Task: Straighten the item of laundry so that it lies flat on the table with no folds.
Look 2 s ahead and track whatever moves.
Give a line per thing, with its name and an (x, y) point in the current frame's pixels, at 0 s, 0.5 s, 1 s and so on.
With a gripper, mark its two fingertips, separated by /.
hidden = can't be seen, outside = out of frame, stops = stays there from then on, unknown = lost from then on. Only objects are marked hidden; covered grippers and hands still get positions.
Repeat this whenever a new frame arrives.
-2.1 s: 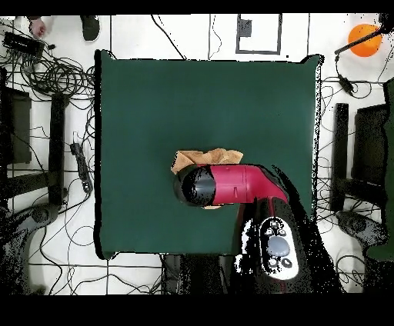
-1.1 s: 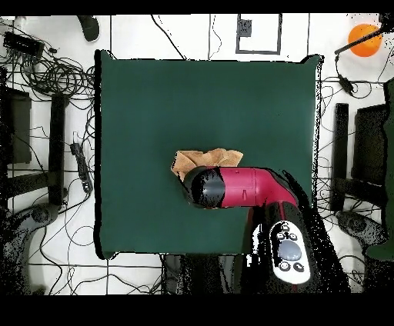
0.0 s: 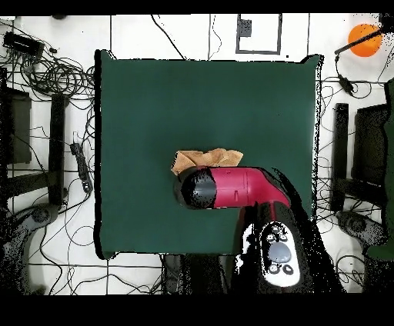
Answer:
gripper: (209, 177)/(222, 176) (202, 175)/(215, 174) (202, 174)/(215, 173) (207, 171)/(220, 170) (212, 170)/(225, 169)

